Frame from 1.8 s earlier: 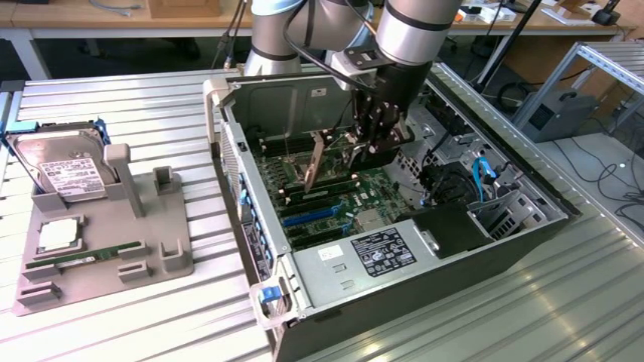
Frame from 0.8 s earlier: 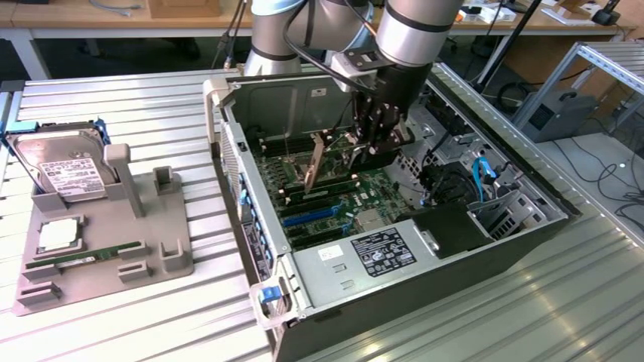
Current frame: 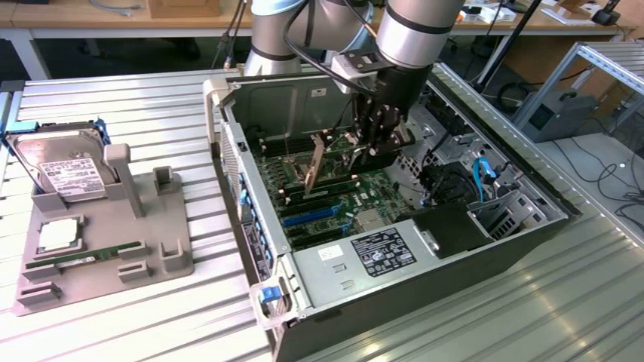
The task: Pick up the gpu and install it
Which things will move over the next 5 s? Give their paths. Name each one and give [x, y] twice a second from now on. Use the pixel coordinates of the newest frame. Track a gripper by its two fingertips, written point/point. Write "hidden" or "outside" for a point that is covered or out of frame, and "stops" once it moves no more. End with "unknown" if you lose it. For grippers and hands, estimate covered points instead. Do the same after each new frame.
graphics card with metal bracket: [359, 158] [360, 159] [360, 160] [360, 161] [362, 165] [361, 169] [354, 171] [346, 174] [338, 178] [330, 182] [322, 186]
gripper: [362, 150]/[367, 158] [362, 151]/[367, 159] [362, 152]/[367, 160] [363, 152]/[368, 160] [364, 156]/[370, 164] [364, 160]/[370, 169] [356, 163]/[361, 171] [354, 165]/[359, 173] [343, 169]/[348, 178] [335, 175]/[340, 184] [328, 179]/[332, 188]

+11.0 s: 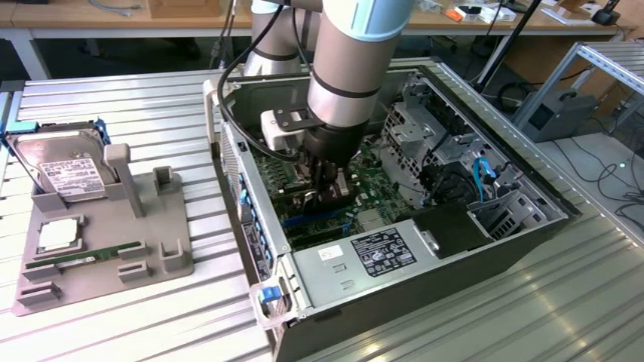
gripper: [313, 193]/[317, 202] [313, 194]/[316, 203] [314, 194]/[318, 203] [316, 194]/[320, 203] [315, 194]/[319, 203] [315, 194]/[318, 203] [314, 194]/[318, 203] [315, 194]/[319, 203] [316, 192]/[320, 200] [320, 189]/[324, 197] [325, 187]/[330, 196]

